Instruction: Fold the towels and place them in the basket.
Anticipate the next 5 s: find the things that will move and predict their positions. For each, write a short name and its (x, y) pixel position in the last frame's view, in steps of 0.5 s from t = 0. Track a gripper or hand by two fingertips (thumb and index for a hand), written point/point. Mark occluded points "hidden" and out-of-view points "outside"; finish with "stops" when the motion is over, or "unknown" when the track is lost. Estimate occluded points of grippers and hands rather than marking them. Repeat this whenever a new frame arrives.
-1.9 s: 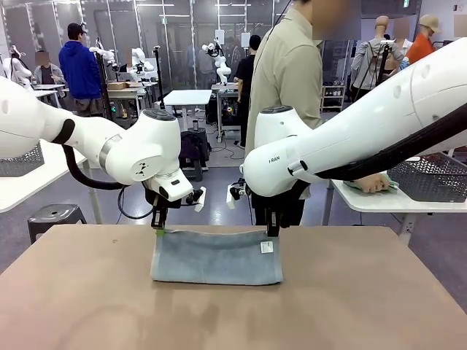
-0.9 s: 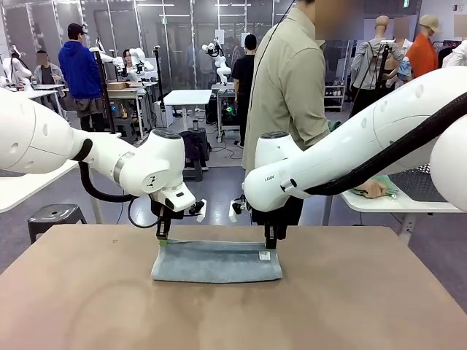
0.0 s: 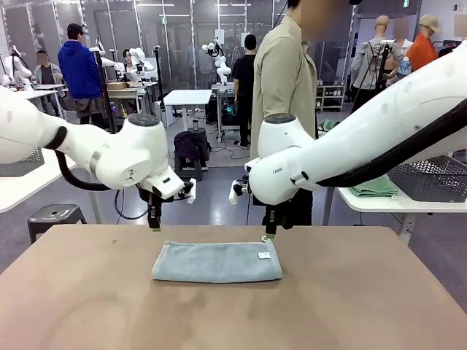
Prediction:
green towel: (333, 128) hidden hidden hidden hidden hidden (333, 122) (333, 107) (334, 109) (329, 127) (333, 125)
hand on the left: outside (325, 187)/(316, 196) outside outside outside outside outside (333, 137)/(331, 144) (342, 111)/(343, 118) (345, 104)/(347, 110) (353, 128)/(353, 135)
hand on the right: outside outside outside outside outside outside (328, 110)/(331, 114) (337, 76)/(340, 80) (340, 72)/(344, 76) (337, 88)/(341, 92) (341, 86)/(344, 90)
robot's left gripper: (157, 229)/(158, 215) (141, 217)/(144, 203) (136, 222)/(139, 209) (129, 223)/(134, 211) (133, 225)/(138, 213) stops
robot's right gripper: (272, 223)/(270, 237) (277, 216)/(264, 224) (286, 216)/(268, 220) (287, 220)/(269, 223) (291, 240)/(271, 237) (289, 251)/(270, 246) (288, 260)/(269, 254) (285, 261)/(267, 256) (282, 265)/(263, 259) (274, 263)/(267, 261) (272, 263)/(270, 262)

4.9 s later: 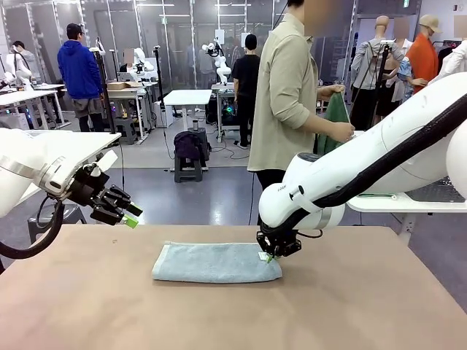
light blue towel: (217, 262) (220, 262) (224, 261) (228, 260) (216, 260) (208, 262) stops
green towel: (333, 125) hidden hidden hidden hidden hidden hidden hidden hidden (349, 162) (349, 162)
robot's right gripper: (272, 263)/(270, 262) (273, 263)/(271, 262) (288, 253)/(286, 253) (272, 236)/(270, 236) (235, 232)/(234, 232) (201, 242)/(199, 242) (194, 246)/(187, 245) (193, 245)/(178, 242) (223, 231)/(205, 229) (258, 232)/(239, 230) (255, 232)/(237, 230)

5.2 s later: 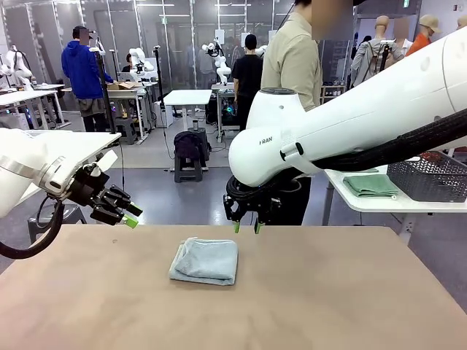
green towel: (349, 162) (349, 162) hidden hidden hidden hidden hidden hidden (328, 143) (328, 146) hidden
hand on the left: outside outside outside outside outside outside (333, 138)/(331, 145) (338, 134)/(337, 141) (338, 125)/(336, 133) (339, 129)/(338, 136) outside
robot's right gripper: (255, 232)/(237, 230) (255, 232)/(237, 230) (249, 241)/(231, 238) (243, 256)/(227, 250) (245, 263)/(230, 256) (244, 265)/(229, 259) (238, 265)/(225, 260) (232, 263)/(231, 263) stops

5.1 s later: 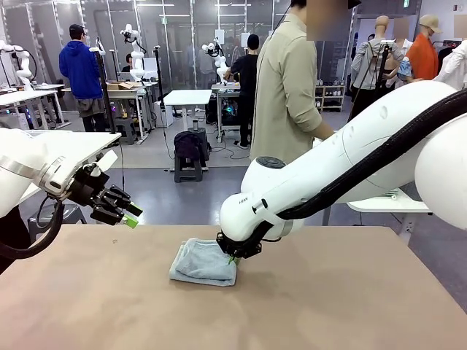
light blue towel: (205, 262) (241, 260) (295, 254) (332, 251) (352, 249) (358, 248) stops
light blue towel: hidden hidden (341, 140) (341, 140) (341, 140) (341, 140) (341, 140) (341, 140) (343, 134) (346, 125) (348, 115)
green towel: hidden hidden (334, 157) (334, 157) (345, 156) (356, 160) (361, 168) (366, 175) stops
hand on the left: outside outside (347, 154)/(346, 161) (351, 156)/(348, 164) (360, 150)/(357, 158) (355, 156)/(351, 164) (338, 172)/(333, 181) (321, 189)/(314, 199) (315, 193)/(308, 203) (316, 188)/(310, 198) (318, 184)/(311, 193)
hand on the right: outside outside outside outside (323, 141)/(327, 143) (323, 140)/(327, 142) (324, 138)/(327, 142) (325, 136)/(328, 141) (330, 124)/(332, 129) (336, 104)/(338, 110) (343, 83)/(345, 91)
robot's right gripper: (232, 263)/(230, 263) (261, 253)/(260, 252) (316, 244)/(314, 244) (355, 244)/(354, 243) (378, 241)/(376, 241) (387, 241)/(374, 240) (395, 234)/(375, 233) (416, 205)/(391, 203) (425, 193)/(392, 189) stops

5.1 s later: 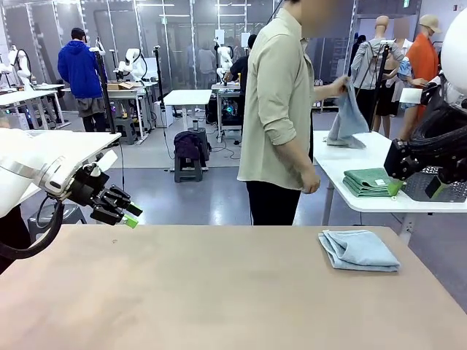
light blue towel: (349, 113) (329, 117) (299, 148) (261, 160) (215, 183) (213, 216) (215, 254) (216, 293) stops
hand on the left: (318, 183)/(312, 192) (325, 142)/(321, 151) (309, 116)/(306, 122) (257, 124)/(256, 132) (206, 153)/(201, 159) (178, 182)/(174, 190) (174, 213)/(171, 222) (171, 243)/(168, 255) (177, 233)/(174, 245) (194, 208)/(194, 217) (206, 208)/(202, 215)
hand on the right: (344, 79)/(347, 87) (335, 79)/(339, 85) (312, 111)/(321, 112) (264, 119)/(270, 124) (233, 146)/(237, 153) (246, 184)/(252, 190) (257, 214)/(263, 223) (268, 245)/(274, 256) (270, 235)/(278, 244) (278, 196)/(289, 202) (271, 172)/(270, 179)
robot's left gripper: (136, 224)/(141, 213) (136, 224)/(141, 213) (135, 222)/(140, 210) (115, 192)/(120, 180) (91, 175)/(97, 162) (77, 170)/(83, 156) (75, 169)/(81, 156) (75, 169)/(81, 156) (75, 169)/(81, 156) (75, 169)/(81, 156) (92, 168)/(99, 153)
robot's right gripper: (426, 196)/(392, 192) (426, 196)/(392, 192) (427, 193)/(393, 189) (435, 151)/(400, 146) (452, 112)/(414, 107) (452, 112)/(414, 108) (452, 112)/(414, 107) (452, 112)/(414, 107) (452, 112)/(414, 107) (452, 112)/(414, 107) (425, 109)/(391, 113)

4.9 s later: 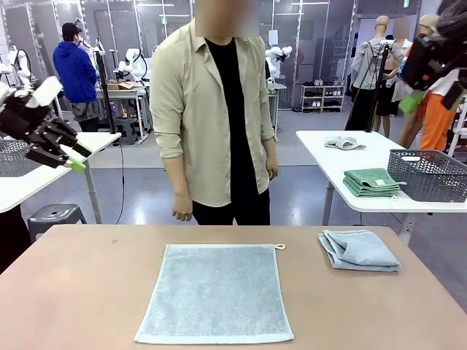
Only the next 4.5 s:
light grey towel: (344, 144) (344, 144) (344, 144) hidden hidden hidden hidden hidden hidden (331, 150)
hand on the left: (191, 213)/(188, 221) (265, 186)/(261, 194) (309, 170)/(305, 177) outside outside outside outside outside outside (339, 135)/(334, 143)
hand on the right: (271, 172)/(270, 179) outside outside outside outside outside outside outside outside (321, 109)/(325, 113)
robot's left gripper: (84, 168)/(91, 154) (134, 186)/(143, 171) (141, 218)/(150, 204) (133, 228)/(143, 215) (123, 248)/(133, 233) (128, 251)/(136, 235) (126, 253)/(135, 237) (113, 278)/(129, 250) (109, 311)/(126, 275) (126, 344)/(140, 306)
robot's right gripper: (438, 109)/(402, 110) (345, 140)/(326, 156) (313, 212)/(312, 235) (293, 234)/(296, 259) (289, 231)/(293, 252) (290, 232)/(293, 253) (289, 232)/(293, 253) (288, 249)/(293, 278) (286, 270)/(290, 303) (283, 293)/(284, 327)

